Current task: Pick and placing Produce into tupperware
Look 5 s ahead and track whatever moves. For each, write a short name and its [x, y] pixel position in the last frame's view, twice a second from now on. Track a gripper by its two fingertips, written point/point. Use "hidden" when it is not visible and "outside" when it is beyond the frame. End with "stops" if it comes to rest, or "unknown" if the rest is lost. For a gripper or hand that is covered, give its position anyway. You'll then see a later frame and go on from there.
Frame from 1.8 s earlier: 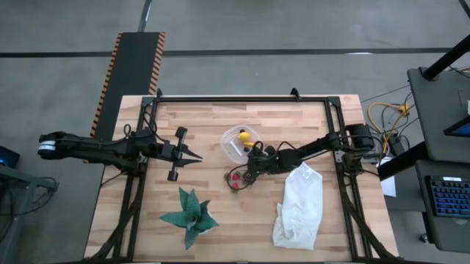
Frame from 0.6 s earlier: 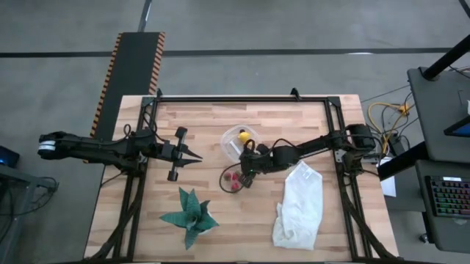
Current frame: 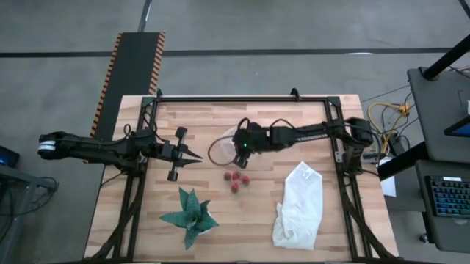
robot's right gripper: [236, 148]/[238, 143] [243, 145]/[245, 140] [247, 145]/[250, 140] [248, 146]/[251, 141] [247, 147]/[251, 140] [244, 144]/[249, 136] [253, 179]/[256, 167] [245, 182]/[251, 172] [243, 185]/[250, 174] [243, 183]/[250, 172] [243, 180]/[250, 170]

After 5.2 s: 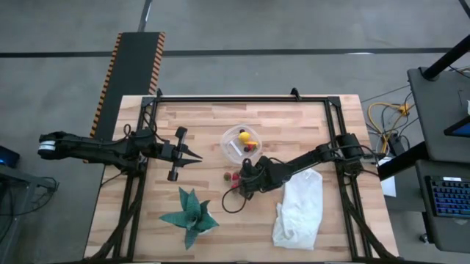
red strawberry: hidden hidden hidden hidden [245, 152] [245, 140] [245, 141] [247, 144] hidden [248, 144] [248, 144]
robot's left gripper: [202, 159]/[202, 160] [202, 159]/[202, 160] [202, 159]/[202, 160] [202, 159]/[202, 160] [202, 158]/[202, 160] [202, 158]/[202, 160] [202, 158]/[202, 160] [202, 158]/[202, 160] [201, 157]/[201, 158] [214, 152]/[214, 153] [223, 151]/[223, 152]
robot's right gripper: [245, 180]/[251, 170] [247, 179]/[251, 174] [249, 178]/[249, 178] [252, 176]/[252, 176] [252, 160]/[252, 159] [253, 140]/[253, 140] [253, 142]/[253, 142] [252, 143]/[253, 142] [245, 143]/[247, 139] [275, 157]/[275, 152] [284, 176]/[284, 173]

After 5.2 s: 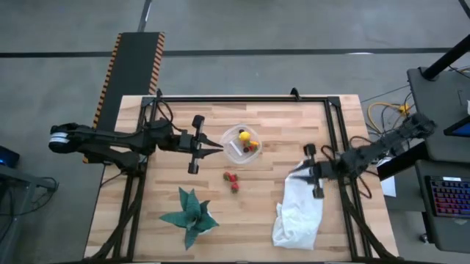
robot's left gripper: [223, 147]/[223, 149] [228, 150]/[228, 152] [231, 149]/[231, 150] [230, 151]/[229, 156] [237, 167]/[235, 175] [239, 171]/[237, 179] [239, 170]/[238, 178] [241, 174]/[239, 181] [240, 175]/[239, 183] stops
robot's right gripper: [289, 177]/[289, 174] [295, 153]/[294, 150] [294, 150]/[294, 147] [293, 149]/[293, 147] [290, 151]/[290, 149] stops

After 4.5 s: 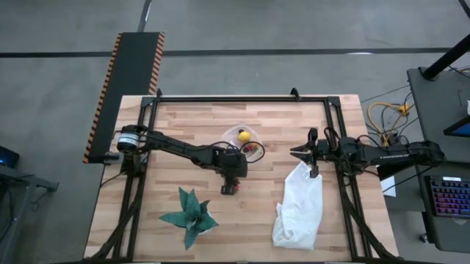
robot's left gripper: [242, 175]/[240, 183] [240, 178]/[240, 181] [242, 179]/[242, 179] [251, 175]/[251, 175] [251, 148]/[251, 148] [242, 146]/[242, 146] [241, 148]/[241, 148] [243, 148]/[243, 148] [244, 147]/[243, 151] [241, 156]/[239, 160] [231, 166]/[228, 171]

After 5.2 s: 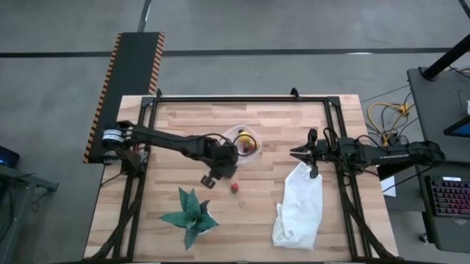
robot's left gripper: [229, 171]/[226, 175] [232, 173]/[227, 179] [234, 174]/[229, 181] [233, 175]/[229, 182] [233, 173]/[228, 180] [233, 173]/[228, 180] [231, 176]/[230, 176] [234, 173]/[234, 173] [241, 163]/[241, 163] [242, 146]/[242, 146] [237, 146]/[237, 146]

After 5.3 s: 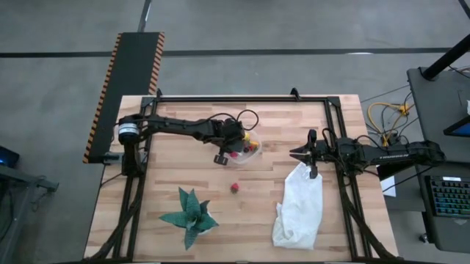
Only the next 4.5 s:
robot's left gripper: [234, 147]/[234, 147] [235, 146]/[234, 147] [238, 145]/[236, 150] [242, 167]/[239, 171] [240, 188]/[236, 191] [238, 191]/[234, 194] [237, 195]/[233, 197] [237, 195]/[232, 197] [239, 192]/[235, 195] [238, 194]/[238, 194]

